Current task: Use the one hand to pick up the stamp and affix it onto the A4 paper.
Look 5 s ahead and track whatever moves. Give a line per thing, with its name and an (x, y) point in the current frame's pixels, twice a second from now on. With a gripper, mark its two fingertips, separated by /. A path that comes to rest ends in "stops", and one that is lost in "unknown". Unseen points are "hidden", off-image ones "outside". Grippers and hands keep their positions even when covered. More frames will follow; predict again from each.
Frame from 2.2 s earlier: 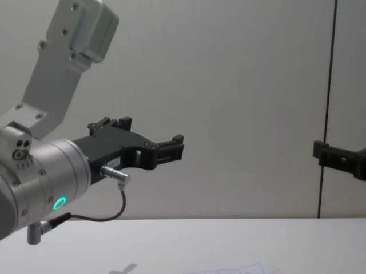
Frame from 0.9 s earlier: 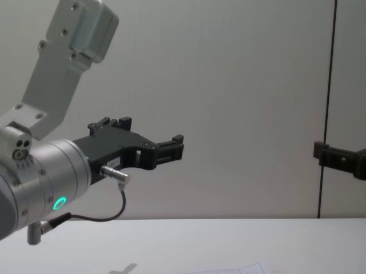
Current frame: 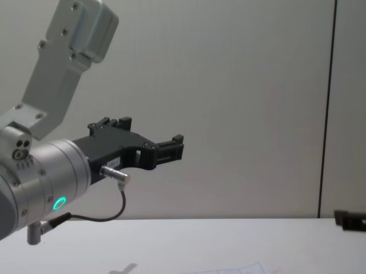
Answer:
right gripper: (339, 217)/(365, 205) outside outside outside outside outside outside outside outside outside (279, 233)/(296, 226)

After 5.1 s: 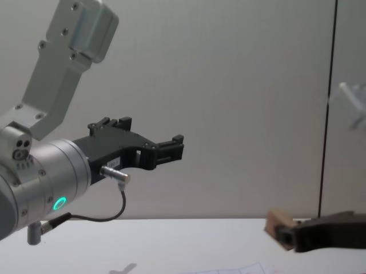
wooden stamp: (281, 229) (257, 244) (233, 258) (209, 272) (218, 252) (226, 232) (258, 233) (305, 247) (352, 262) hidden hidden
right gripper: (279, 233)/(296, 226) (255, 247)/(272, 241) (232, 260)/(248, 256) (208, 273)/(224, 271) (216, 257)/(232, 251) (223, 240)/(239, 231) (255, 241)/(271, 232) (302, 256)/(320, 247) (350, 271)/(364, 264) outside outside

